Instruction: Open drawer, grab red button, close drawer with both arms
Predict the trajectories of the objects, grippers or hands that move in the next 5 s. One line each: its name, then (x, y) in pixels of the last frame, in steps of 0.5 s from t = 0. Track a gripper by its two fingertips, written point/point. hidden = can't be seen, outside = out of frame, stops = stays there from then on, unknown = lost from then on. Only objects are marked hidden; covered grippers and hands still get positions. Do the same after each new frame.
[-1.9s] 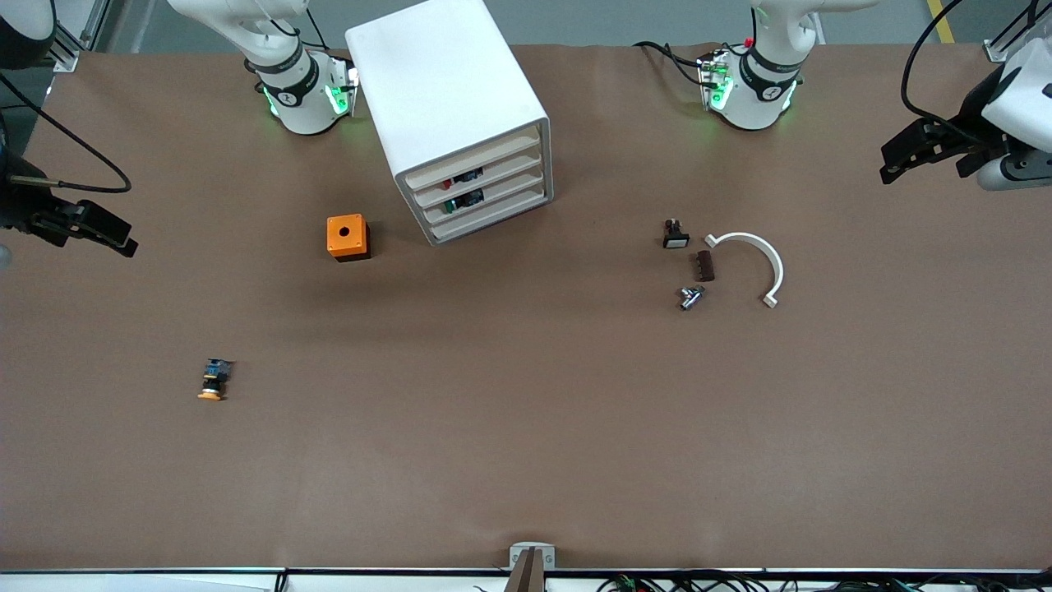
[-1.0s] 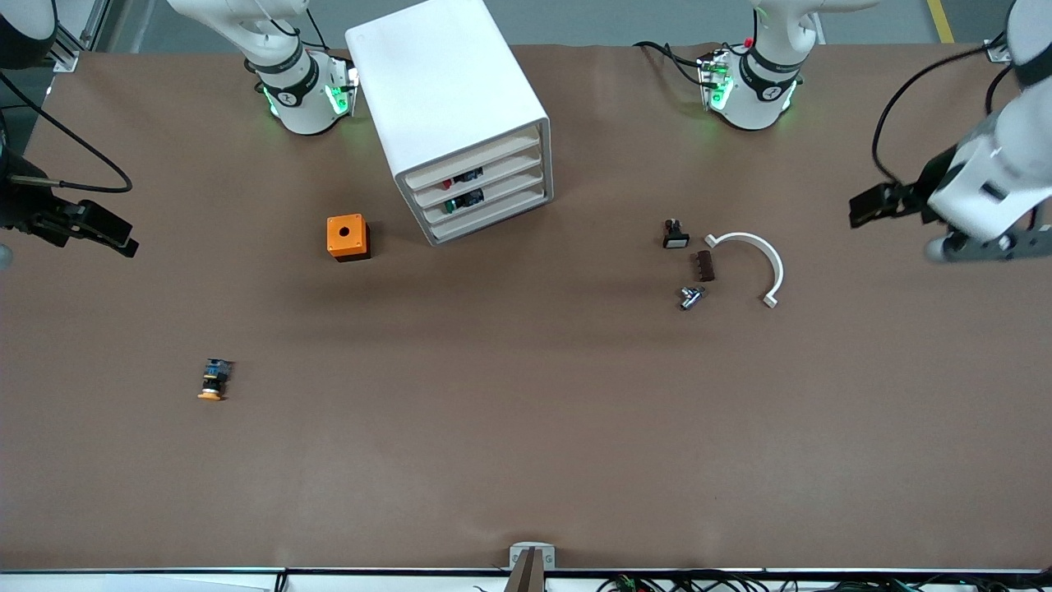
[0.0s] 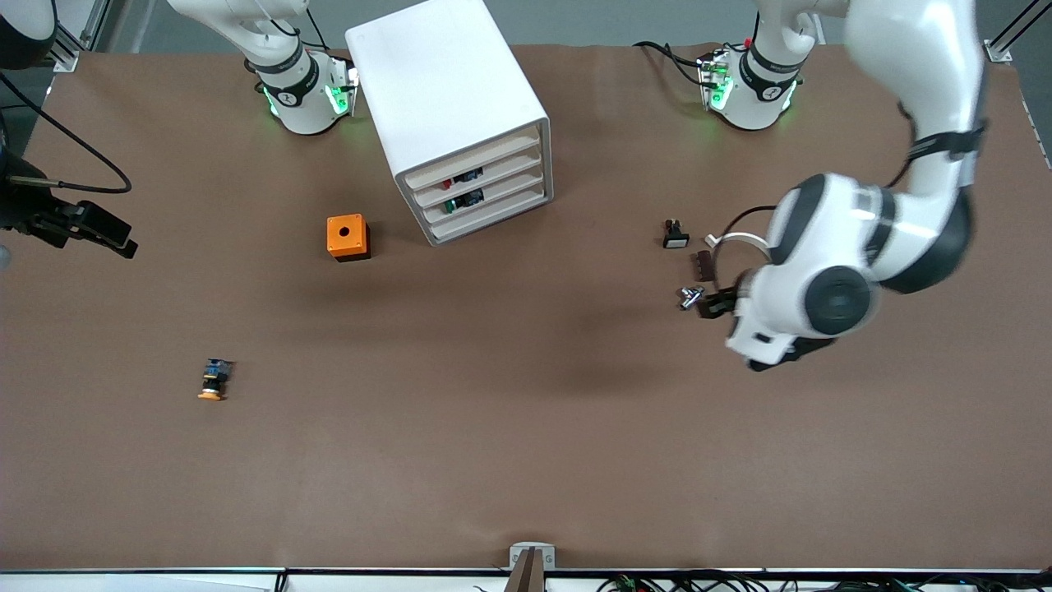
white drawer: (457, 135) (457, 135) (457, 135) (457, 135) (457, 135) (457, 135) (457, 135) (468, 158) (480, 182) (486, 196) (487, 197)
red push button: (464, 178) (464, 178) (464, 178) (464, 178) (464, 178) (464, 178) (464, 178) (477, 198) (488, 222) (490, 236) (490, 237)
robot's left gripper: (705, 301)/(754, 280) (627, 287)/(660, 251) (581, 258)/(592, 214) (547, 237)/(549, 197) (523, 219)/(519, 192) (503, 192)/(499, 171) (492, 175)/(490, 163) (502, 193)/(501, 188) (525, 234)/(524, 229) (533, 258)/(530, 231) (584, 297)/(579, 257)
robot's right gripper: (68, 242)/(131, 252) (70, 242)/(133, 251) (73, 244)/(137, 251) (73, 244)/(137, 251) (74, 243)/(138, 250) (82, 239)/(145, 248) (138, 217)/(191, 240) (207, 198)/(250, 233) (281, 189)/(316, 231) (403, 185)/(432, 227) (456, 193)/(481, 232)

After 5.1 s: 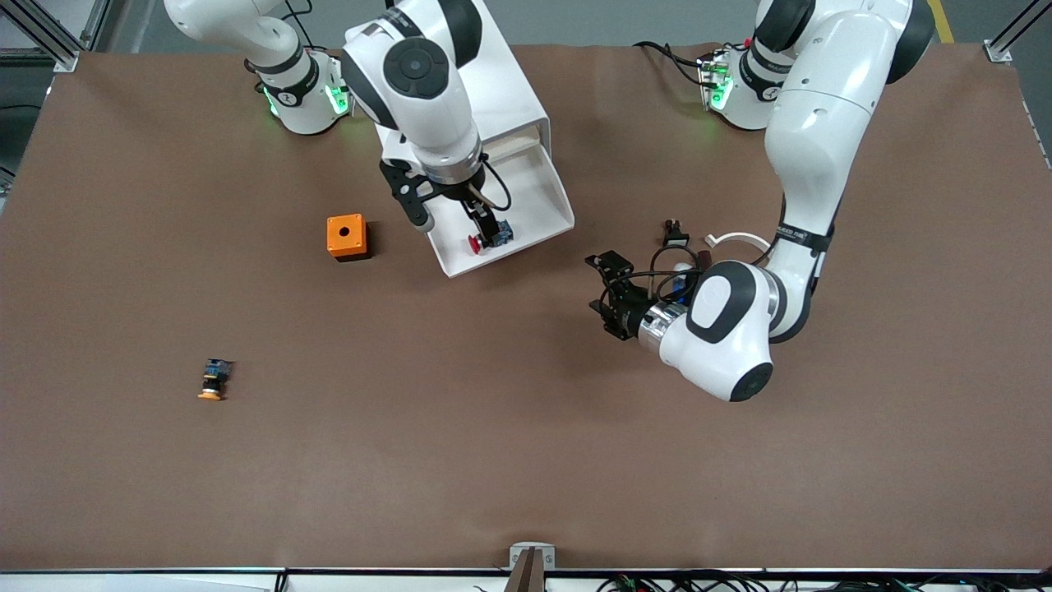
white drawer: (487, 197) (487, 197) (487, 197) (487, 197) (487, 197) (487, 197) (487, 197) (487, 197) (483, 190) (469, 160) (457, 135)
red push button: (490, 237) (490, 237) (490, 237) (470, 247) (369, 309) (274, 365) (260, 389) (263, 392) (270, 388) stops
robot's left gripper: (590, 300)/(586, 259) (637, 326)/(635, 281) (656, 332)/(674, 284) (675, 335)/(700, 289) (690, 333)/(725, 292) (670, 332)/(713, 299) (575, 320)/(621, 300) (524, 284)/(569, 270) (499, 261)/(542, 248) (486, 228)/(527, 217) (474, 206)/(515, 194)
robot's right gripper: (460, 193)/(485, 232) (482, 200)/(505, 237) (490, 211)/(507, 238) (480, 226)/(491, 242) (377, 282)/(395, 295) (258, 343)/(278, 349) (254, 371)/(273, 374) (255, 372)/(273, 375) (238, 371)/(276, 379) (168, 373)/(213, 384) (108, 330)/(161, 337)

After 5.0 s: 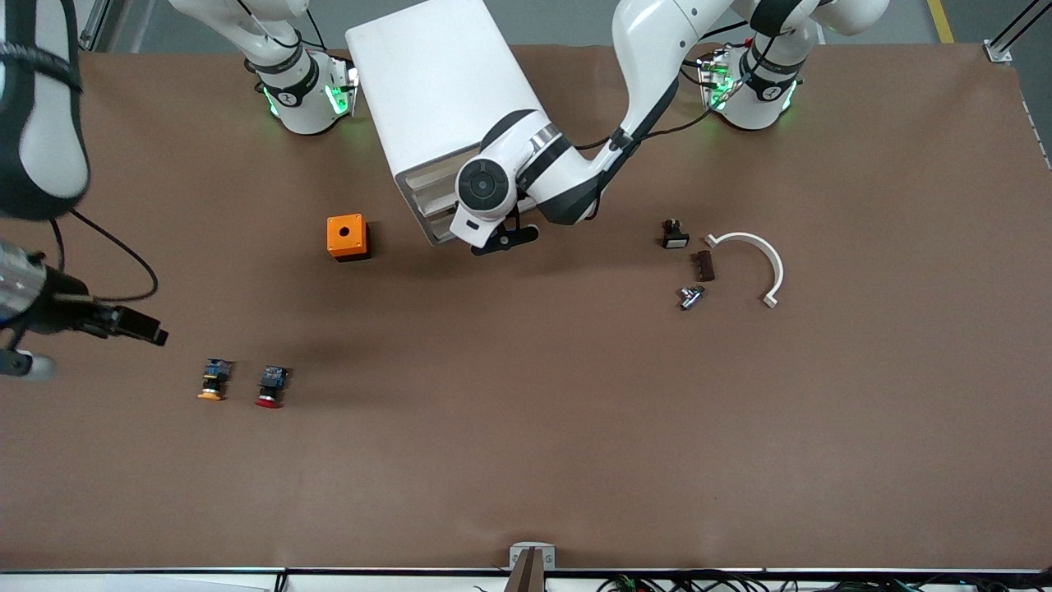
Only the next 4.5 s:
robot's left gripper: (474, 207)/(515, 195) (476, 210)/(516, 198) (571, 299)/(613, 276) (705, 331)/(754, 305) (778, 313)/(834, 291) (825, 286)/(887, 269) (865, 259)/(931, 246) (881, 214)/(952, 208) (886, 198)/(957, 197) (876, 185)/(948, 185)
robot's right gripper: (110, 332)/(162, 340) (64, 262)/(121, 272) (55, 255)/(113, 265) (51, 233)/(111, 242) (49, 226)/(110, 235) stops

